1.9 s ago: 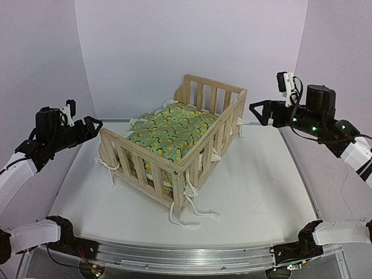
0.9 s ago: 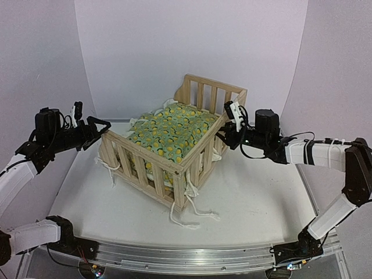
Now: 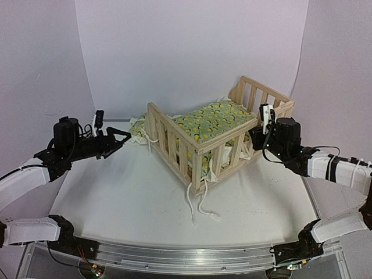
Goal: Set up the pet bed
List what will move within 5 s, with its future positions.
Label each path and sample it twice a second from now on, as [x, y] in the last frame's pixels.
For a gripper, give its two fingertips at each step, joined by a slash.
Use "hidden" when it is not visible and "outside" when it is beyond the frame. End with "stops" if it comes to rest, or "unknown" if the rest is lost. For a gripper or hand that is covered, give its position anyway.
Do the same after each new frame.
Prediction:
wooden pet bed with lemon-print mattress: [216, 137] [217, 137] [218, 139] [221, 144] [217, 139] stops
white tie string: [191, 205] [190, 204] [189, 204] [189, 208] [187, 208] stops
white tie string: [203, 206] [204, 205] [205, 204] [207, 207] [205, 206] [205, 206] [205, 206] [206, 206] [202, 199] [192, 186] [185, 184]
robot's left gripper: [122, 144]/[130, 136] [156, 182]/[165, 187] [157, 179]/[166, 184] [151, 181]/[161, 185] [160, 197]/[169, 203] [169, 205]/[179, 213] [182, 202]/[190, 208] [185, 204]/[187, 206] [180, 203]/[182, 204] [184, 208]/[186, 210] [185, 206]/[187, 208]
robot's right gripper: [251, 129]/[256, 129] [253, 136]/[267, 135] [250, 135]/[258, 135] [254, 143]/[260, 143] [253, 156]/[273, 158] [209, 219]/[229, 207] [203, 226]/[218, 216] [212, 219]/[212, 219] [203, 216]/[203, 216] [182, 170]/[182, 170] [164, 174]/[164, 174]

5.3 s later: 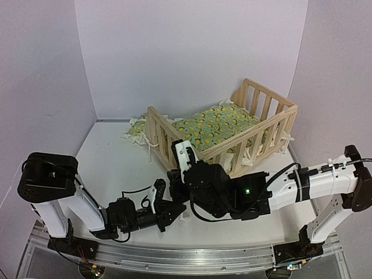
white tie string: [185, 208] [187, 209] [187, 209] [188, 209] [187, 210] [185, 212] [185, 213] [188, 214] [191, 215] stops
white tie string: [185, 189] [191, 203] [192, 203] [192, 203] [192, 204] [193, 205] [194, 204] [195, 203] [196, 202] [197, 201] [198, 199]
robot's left gripper: [184, 205]/[185, 207] [182, 204]/[184, 205] [179, 210]/[187, 219] [181, 215]/[188, 221] [182, 219]/[185, 222] [181, 221]/[182, 222] [180, 220]/[181, 220] [182, 217]/[184, 219] [186, 200]/[195, 211] [185, 190]/[192, 201] [194, 201]/[197, 205]
robot's right gripper: [168, 174]/[172, 173] [166, 179]/[179, 173] [201, 211]/[210, 202] [199, 223]/[209, 213] [189, 223]/[198, 215] [185, 216]/[193, 210] [182, 216]/[189, 211] [194, 209]/[194, 209] [197, 212]/[197, 212] [199, 208]/[199, 208] [199, 199]/[199, 199]

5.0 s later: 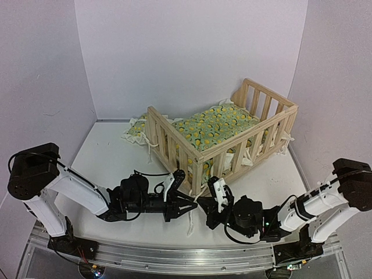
white tie string: [191, 214] [191, 214] [191, 213] [192, 213] [191, 213] [191, 213] [192, 211] [193, 212] [193, 212] [193, 212] [200, 212]
robot's left gripper: [194, 201]/[197, 205] [188, 201]/[191, 206] [184, 189]/[186, 194] [189, 195]/[190, 202] [191, 191]/[191, 200] [194, 193]/[194, 200] [194, 196]/[194, 197] [194, 197]/[194, 198] [194, 197]/[194, 198] [194, 197]/[194, 199] [195, 197]/[197, 204]

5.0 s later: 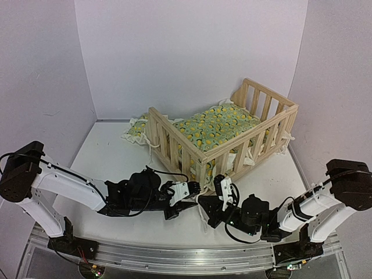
white tie string: [201, 212] [199, 210] [201, 209] [203, 209] [205, 210] [209, 210] [209, 211] [209, 211] [209, 212] [210, 211] [214, 206]
white tie string: [199, 196] [199, 195] [200, 195] [198, 194] [196, 196] [197, 198] [195, 200] [195, 201] [194, 200] [192, 196] [180, 193]
robot's left gripper: [195, 197]/[197, 204] [195, 199]/[195, 199] [196, 197]/[196, 198] [195, 197]/[196, 198] [186, 199]/[186, 199] [189, 202]/[190, 203] [187, 203]/[187, 203] [186, 205]/[187, 206] [186, 205]/[186, 205] [184, 201]/[184, 201] [160, 189]/[160, 189]
robot's right gripper: [198, 198]/[198, 198] [199, 202]/[205, 197] [200, 211]/[213, 200] [199, 207]/[201, 206] [206, 208]/[206, 208] [209, 209]/[209, 209] [208, 209]/[208, 209] [208, 210]/[208, 210] [209, 211]/[210, 210] [209, 212]/[210, 211] [216, 204]/[216, 204]

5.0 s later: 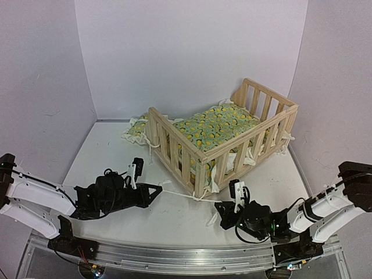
wooden pet bed with lemon-print mattress: [219, 139] [218, 138] [217, 137] [217, 137] [217, 137] [220, 138] [235, 140] [250, 143] [257, 145] [271, 148] [271, 149]
white tie string: [214, 206] [213, 200] [202, 202] [196, 203] [196, 203] [202, 204] [238, 209] [274, 214] [286, 214] [305, 216] [308, 217]
white tie string: [180, 194] [183, 190] [187, 195] [185, 200] [185, 200] [191, 201] [229, 207] [266, 212] [278, 212] [297, 215] [300, 215]
robot's left gripper: [160, 188]/[160, 188] [162, 184]/[163, 184] [130, 178]/[147, 178] [104, 137]/[119, 130] [119, 128]/[132, 123] [121, 131]/[134, 126] [119, 122]/[131, 117] [161, 127]/[169, 127] [207, 156]/[210, 162] [243, 175]/[246, 183] [164, 112]/[175, 124]
robot's right gripper: [216, 203]/[217, 203] [229, 199]/[229, 199] [241, 169]/[262, 168] [243, 102]/[269, 100] [166, 108]/[187, 100] [165, 133]/[176, 126] [181, 140]/[186, 136] [261, 158]/[267, 151] [280, 147]/[299, 138] [245, 118]/[262, 111] [249, 118]/[264, 111]

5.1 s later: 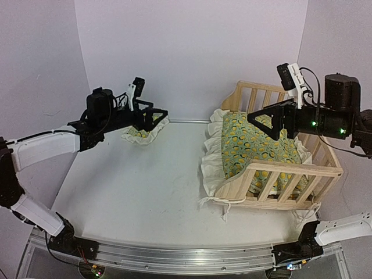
small ruffled lemon-print pillow: [145, 128] [146, 128] [147, 128] [163, 115] [189, 91] [188, 88] [194, 93] [235, 100] [279, 130] [271, 161] [269, 167]
robot's left gripper: [153, 106]/[167, 113] [135, 121]/[149, 121] [144, 131]/[147, 132] [152, 99]/[152, 98] [187, 99]/[186, 98] [183, 98]/[182, 97] [191, 104]/[191, 103] [162, 128]/[163, 126] [141, 132]/[148, 133] [135, 136]/[140, 138] [135, 136]/[140, 138]
robot's right gripper: [249, 117]/[264, 110] [247, 118]/[262, 111] [237, 119]/[253, 113] [215, 109]/[235, 108] [202, 61]/[214, 68] [200, 82]/[212, 88] [196, 79]/[198, 81] [232, 87]/[232, 87] [274, 125]/[274, 124] [261, 160]/[261, 160] [257, 177]/[261, 164]

